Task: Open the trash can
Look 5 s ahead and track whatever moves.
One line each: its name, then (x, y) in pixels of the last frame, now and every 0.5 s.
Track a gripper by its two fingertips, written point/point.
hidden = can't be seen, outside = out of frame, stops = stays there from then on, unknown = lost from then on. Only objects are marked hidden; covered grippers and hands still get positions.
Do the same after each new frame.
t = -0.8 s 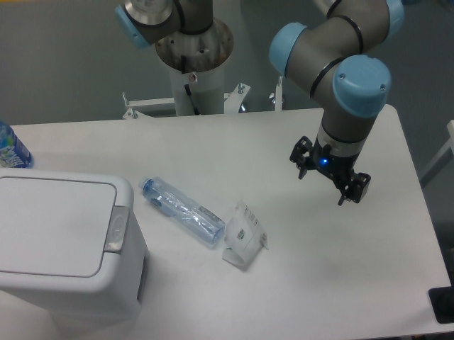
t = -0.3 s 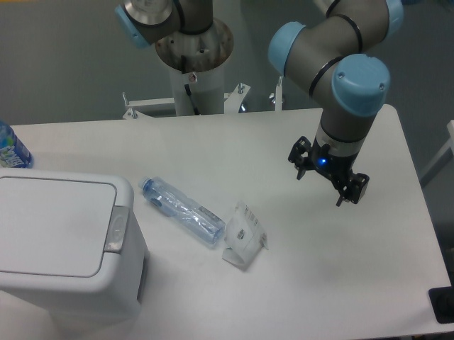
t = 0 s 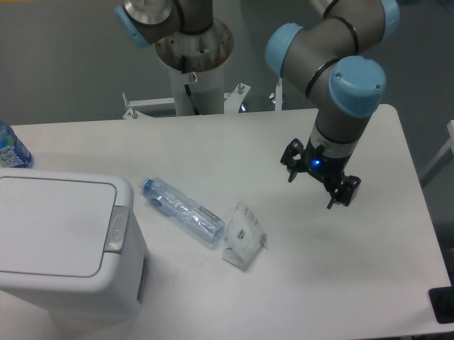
white trash can lid: (54, 226) (54, 226) (54, 226) (54, 226) (54, 226) (54, 226) (54, 226) (54, 226) (26, 206) (3, 190) (3, 190)
gripper: (332, 204)/(296, 179) (306, 217)/(265, 198) (285, 226)/(241, 215) (248, 241)/(199, 228) (215, 246)/(162, 230) (182, 248)/(131, 231) (180, 249)/(129, 232) (173, 249)/(122, 232) (173, 253)/(122, 236) (174, 253)/(123, 235) (251, 251)/(199, 239)

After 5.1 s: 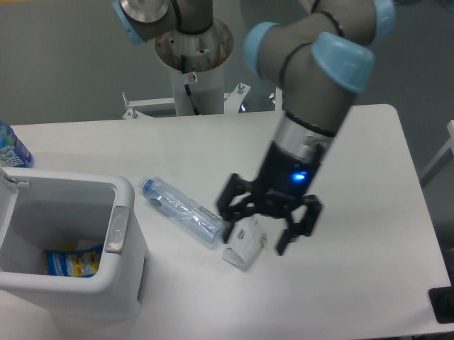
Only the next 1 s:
gripper: (277, 250)/(227, 240) (353, 253)/(305, 241) (366, 235)/(318, 227)

